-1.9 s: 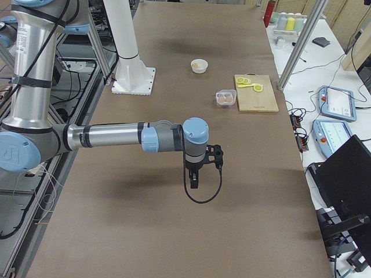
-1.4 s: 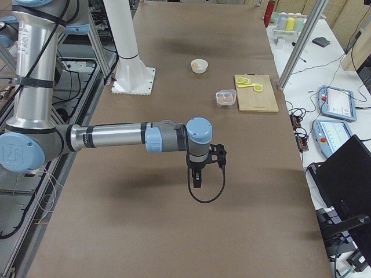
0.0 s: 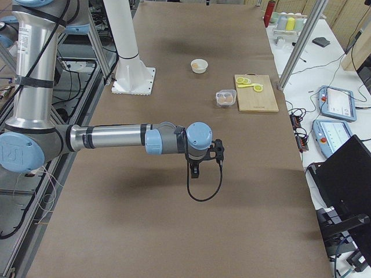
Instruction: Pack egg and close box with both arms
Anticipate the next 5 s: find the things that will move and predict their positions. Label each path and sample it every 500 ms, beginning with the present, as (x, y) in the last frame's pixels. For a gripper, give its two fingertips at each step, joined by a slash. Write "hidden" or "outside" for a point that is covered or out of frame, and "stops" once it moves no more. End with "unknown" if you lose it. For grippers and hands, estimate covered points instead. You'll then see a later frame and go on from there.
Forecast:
robot's left gripper: (209, 5)/(208, 9) (210, 18)/(212, 22) (205, 38)/(211, 42) (198, 50)/(206, 56) (195, 57)/(204, 62) (195, 61)/(203, 67) (193, 64)/(200, 69) (193, 66)/(199, 71) (193, 67)/(199, 72) (194, 68)/(199, 72) (195, 65)/(198, 68)

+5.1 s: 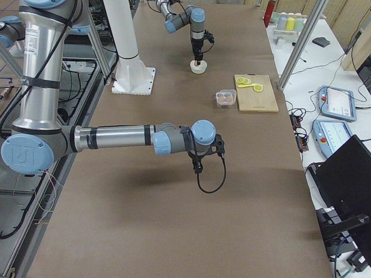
brown egg: (197, 63) (212, 65) (226, 66) (227, 71) (225, 77) (223, 83) (223, 86) (223, 88) (222, 91) (222, 94) hidden
robot's left gripper: (196, 64)/(199, 67) (210, 65)/(208, 68) (229, 67)/(225, 70) (230, 70)/(227, 74) (228, 77)/(225, 81) (223, 85)/(220, 89) (222, 88)/(219, 92) (223, 89)/(219, 93) (224, 89)/(220, 93) (225, 87)/(220, 92) (227, 83)/(220, 91)
robot's right gripper: (192, 151)/(196, 169) (192, 151)/(196, 169) (192, 150)/(196, 169) (193, 150)/(197, 168) (194, 150)/(198, 168) (196, 148)/(200, 166) (197, 147)/(201, 166) (200, 147)/(204, 165) stops

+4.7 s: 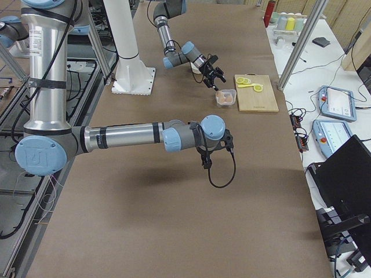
robot's left gripper: (226, 85)/(219, 92) (229, 81)/(222, 88) (229, 63)/(224, 66) (227, 40)/(226, 44) (225, 16)/(225, 19) (222, 12)/(222, 15) (221, 12)/(222, 15) (221, 13)/(222, 16) (220, 13)/(221, 16) (218, 12)/(217, 16) (213, 7)/(211, 11)
robot's right gripper: (200, 147)/(205, 165) (203, 145)/(207, 163) (221, 130)/(224, 147) (229, 109)/(232, 123) (228, 104)/(230, 116) (229, 98)/(230, 106) (227, 90)/(227, 90) (234, 101)/(234, 102) (238, 132)/(238, 142) (226, 164)/(227, 181) (218, 178)/(221, 198)

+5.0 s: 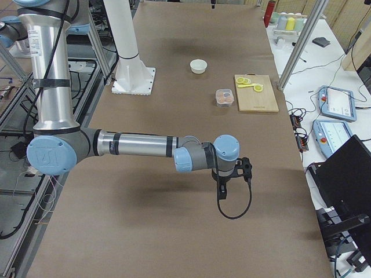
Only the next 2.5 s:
robot's left gripper: (213, 7)/(212, 11) (209, 4)/(207, 9) (207, 2)/(206, 7) (207, 2)/(207, 7) (210, 1)/(209, 7) (211, 2)/(210, 7)

